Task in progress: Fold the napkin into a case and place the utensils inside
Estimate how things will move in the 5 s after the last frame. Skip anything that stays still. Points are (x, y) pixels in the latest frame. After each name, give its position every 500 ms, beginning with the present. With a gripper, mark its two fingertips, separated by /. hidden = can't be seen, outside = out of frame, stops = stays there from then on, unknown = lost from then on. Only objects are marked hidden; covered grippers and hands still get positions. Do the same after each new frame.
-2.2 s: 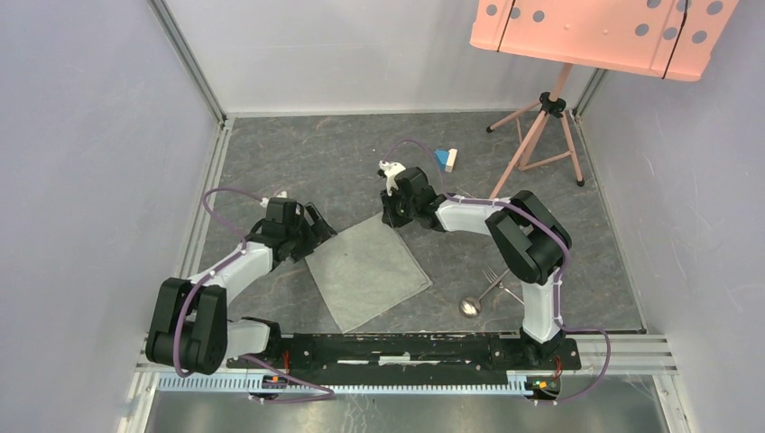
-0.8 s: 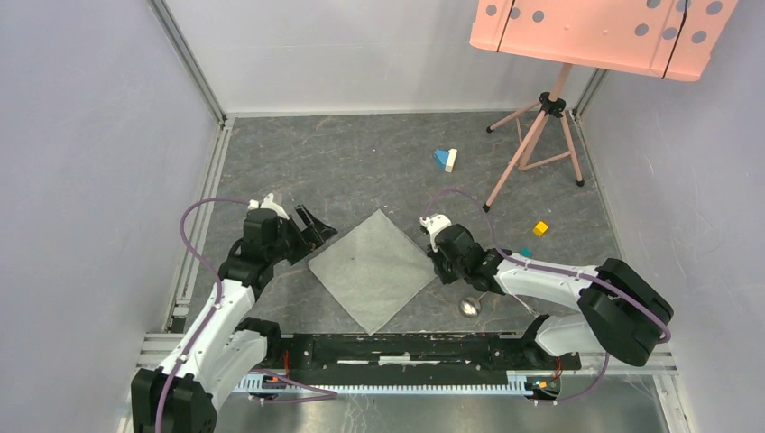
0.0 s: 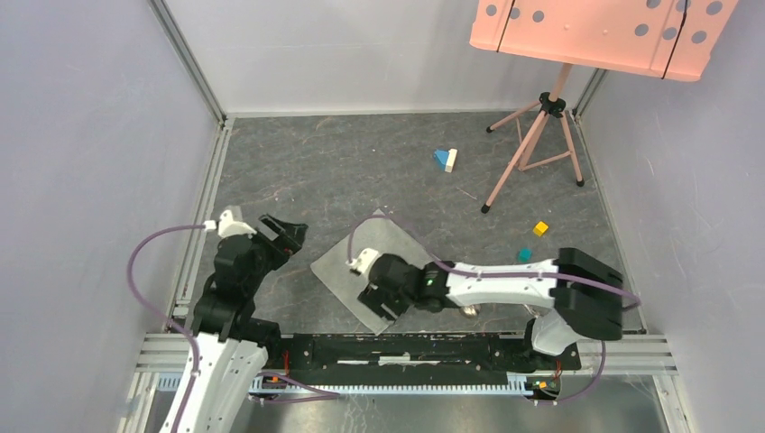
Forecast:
grey cloth napkin: (377, 270) (377, 270) (377, 269) (378, 265) (382, 261) (384, 260) (388, 259) stops
robot's left gripper: (283, 241)/(303, 224) (266, 244)/(286, 226) (265, 246)/(285, 227) (292, 258)/(313, 237) (315, 277)/(326, 254) (324, 264)/(327, 255) (335, 245)/(335, 244) (353, 237)/(353, 236) (359, 238)/(359, 237) stops
robot's right gripper: (380, 311)/(395, 289) (365, 330)/(376, 312) (371, 319)/(373, 316) (373, 308)/(373, 308) (390, 293)/(390, 293) (391, 287)/(391, 287) (399, 283)/(399, 283) (406, 282)/(406, 282) (408, 288)/(410, 287) (399, 279)/(411, 269) (385, 272)/(399, 255)

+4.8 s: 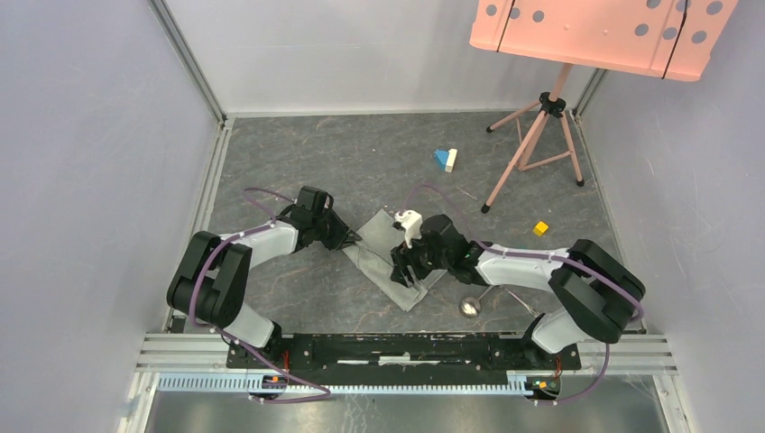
robot's left gripper: (360, 238)/(360, 238) (360, 239)/(360, 239) (348, 235)/(363, 221) (360, 236)/(360, 235) (363, 235)/(363, 235) (362, 237)/(362, 237) (362, 237)/(362, 237) (361, 237)/(361, 237) (363, 237)/(363, 237) (366, 229)/(366, 229) (370, 220)/(370, 220)
robot's right gripper: (391, 278)/(405, 263) (385, 261)/(390, 255) (391, 255)/(391, 255) (391, 256)/(392, 254) (389, 257)/(391, 255) (361, 255)/(371, 244) (358, 272)/(363, 266) (382, 294)/(387, 286) (410, 309)/(414, 300) (411, 275)/(416, 270) (401, 284)/(405, 281)

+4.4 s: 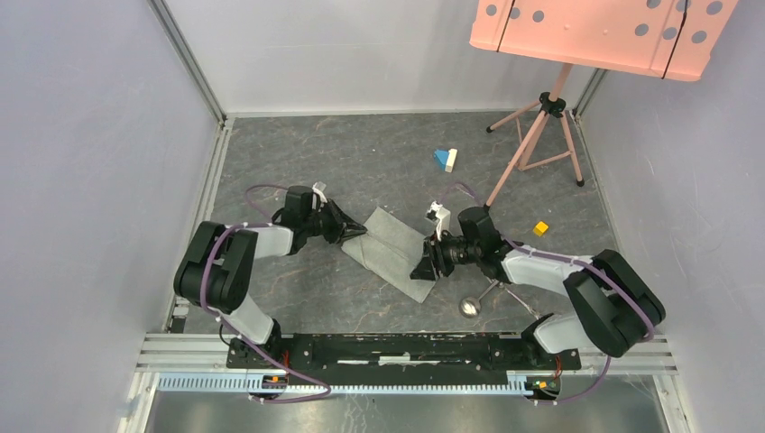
robot's left gripper: (365, 229)/(365, 229) (369, 223)/(369, 223) (361, 213)/(374, 206) (361, 245)/(374, 238) (379, 229)/(391, 224) (373, 248)/(396, 248) (409, 283)/(431, 291) (408, 284)/(421, 289) (406, 284)/(406, 284) (400, 280)/(411, 284) (403, 291)/(418, 298)
robot's right gripper: (410, 276)/(416, 271) (405, 280)/(409, 277) (403, 264)/(415, 256) (430, 253)/(436, 251) (416, 288)/(418, 287) (440, 254)/(462, 249) (465, 247)/(487, 248) (460, 252)/(480, 252) (441, 253)/(460, 255) (426, 245)/(441, 252) (430, 239)/(445, 245)

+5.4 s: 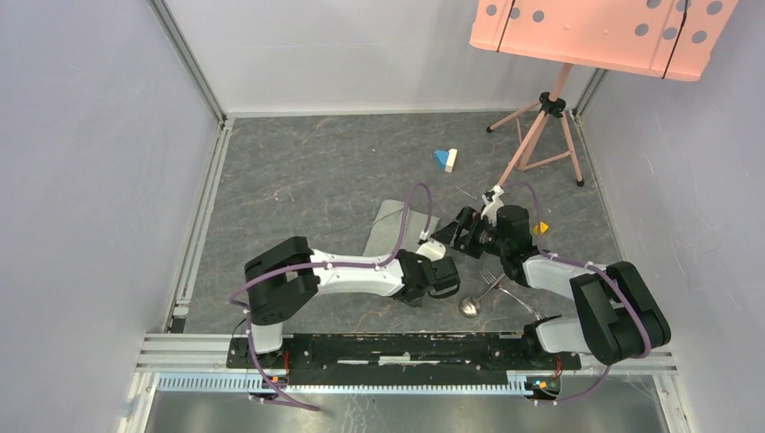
robot's left gripper: (402, 292)/(407, 295) (402, 288)/(403, 288) (401, 285)/(402, 285) (400, 282)/(400, 282) (400, 282)/(400, 282) (399, 283)/(399, 283) (395, 286)/(396, 286) (398, 287)/(398, 287) (402, 288)/(404, 289) (389, 235)/(404, 235) (399, 221)/(399, 221)
robot's right gripper: (431, 237)/(447, 244) (418, 246)/(434, 253) (414, 248)/(427, 257) (411, 247)/(424, 257) (410, 257)/(422, 271) (405, 251)/(414, 268) (410, 240)/(417, 254) (421, 235)/(426, 244) (423, 238)/(423, 238) (421, 234)/(421, 234) (423, 231)/(423, 231)

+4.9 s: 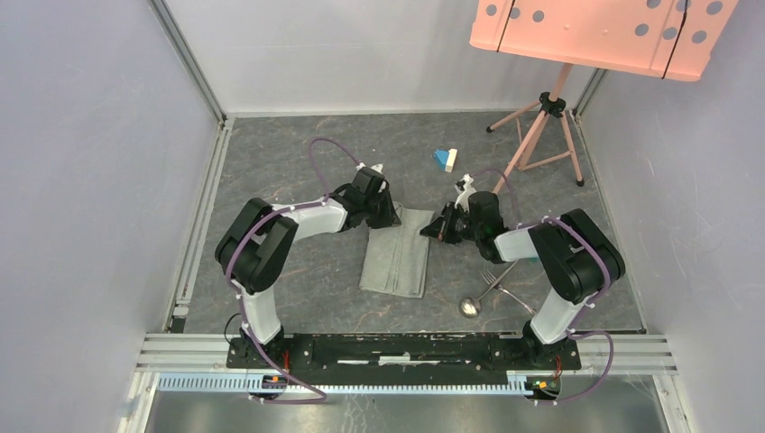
robot's left gripper: (399, 222)/(400, 222) (402, 217)/(402, 217) (399, 217)/(399, 217) (365, 222)/(382, 217) (374, 239)/(380, 237) (383, 239)/(384, 239) (379, 241)/(381, 240) (348, 246)/(357, 239) (346, 234)/(353, 228) (378, 213)/(395, 203) (368, 216)/(387, 207)
robot's right gripper: (422, 232)/(422, 232) (411, 219)/(411, 219) (402, 216)/(402, 216) (405, 215)/(405, 215) (397, 211)/(397, 211) (387, 220)/(387, 220) (379, 224)/(379, 224) (372, 223)/(380, 221) (374, 218)/(394, 208) (409, 242)/(426, 234) (410, 252)/(416, 248)

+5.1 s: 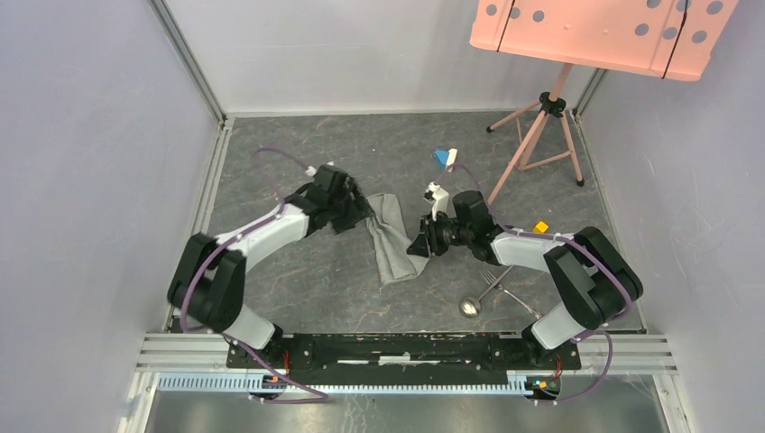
robot's left gripper: (354, 223)/(373, 212) (330, 243)/(348, 229) (359, 260)/(374, 251) (372, 254)/(387, 246) (376, 250)/(379, 248) (376, 250)/(378, 249) (377, 249)/(378, 249) (377, 249)/(378, 249) (390, 256)/(393, 255) (343, 233)/(357, 223) (373, 212)/(376, 212)
robot's right gripper: (407, 251)/(411, 249) (384, 261)/(386, 261) (374, 267)/(386, 261) (376, 273)/(381, 270) (381, 242)/(396, 233) (371, 210)/(387, 204) (370, 214)/(381, 209) (373, 212)/(378, 210) (379, 214)/(379, 214) (384, 214)/(384, 214) (389, 210)/(389, 210)

